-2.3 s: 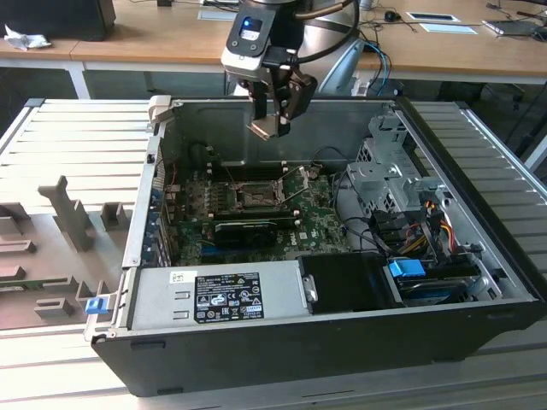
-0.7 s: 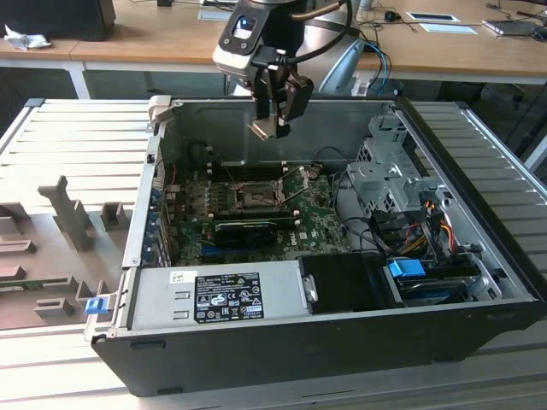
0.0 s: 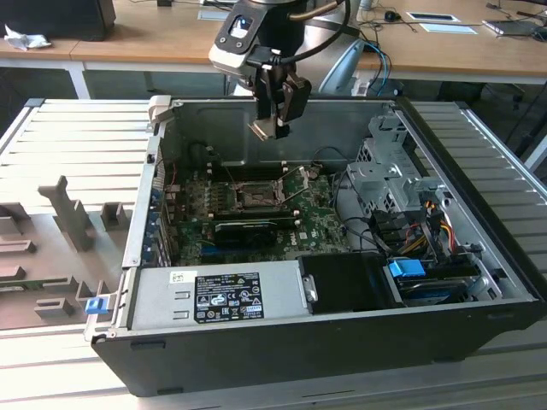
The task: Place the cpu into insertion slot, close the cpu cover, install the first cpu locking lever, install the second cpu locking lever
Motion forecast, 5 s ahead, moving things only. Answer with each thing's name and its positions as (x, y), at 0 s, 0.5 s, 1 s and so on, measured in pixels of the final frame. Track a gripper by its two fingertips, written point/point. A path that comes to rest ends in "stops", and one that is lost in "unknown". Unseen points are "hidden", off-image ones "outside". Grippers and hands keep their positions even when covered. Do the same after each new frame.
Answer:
square silver CPU: (269, 127) (270, 128) (270, 129) (271, 130) (271, 133) (271, 135) (271, 137) (271, 139) (271, 141) (271, 145) (270, 148)
gripper: (283, 140)/(268, 124) (282, 141)/(270, 124) (282, 142)/(271, 125) (281, 143)/(272, 126) (280, 147)/(272, 130) (280, 149)/(272, 132) (279, 150)/(273, 133) (278, 152)/(274, 134) (277, 156)/(274, 138) (277, 160)/(274, 142) (277, 162)/(274, 144)

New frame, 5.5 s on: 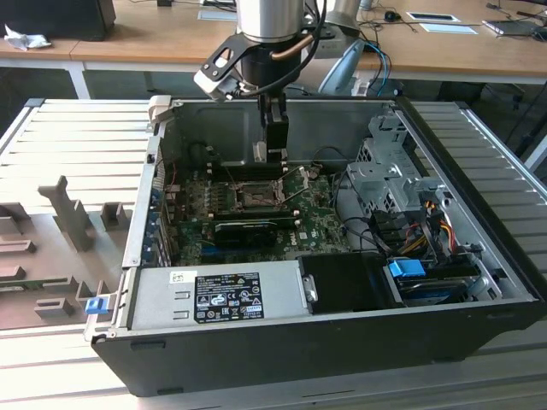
square silver CPU: (270, 151) (270, 154) (270, 157) (269, 161) (269, 164) (269, 166) (269, 168) (268, 170) (268, 172) stops
gripper: (277, 165)/(274, 147) (276, 168)/(273, 150) (276, 171)/(273, 153) (276, 174)/(273, 156) (275, 177)/(272, 159) (275, 179)/(272, 161) (275, 181)/(272, 163) (274, 182)/(272, 165) (274, 184)/(272, 166) stops

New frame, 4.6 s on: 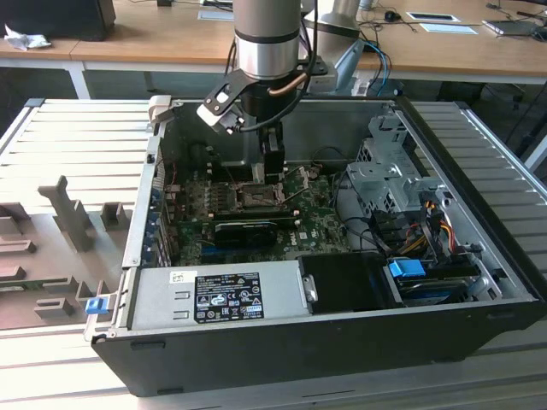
square silver CPU: (268, 173) (268, 175) (268, 179) (268, 183) (265, 185) (263, 186) (261, 188) (259, 190) stops
gripper: (274, 185)/(271, 168) (274, 189)/(271, 171) (273, 192)/(271, 174) (273, 196)/(270, 178) (269, 196)/(267, 179) (264, 199)/(262, 182) (263, 202)/(261, 185) stops

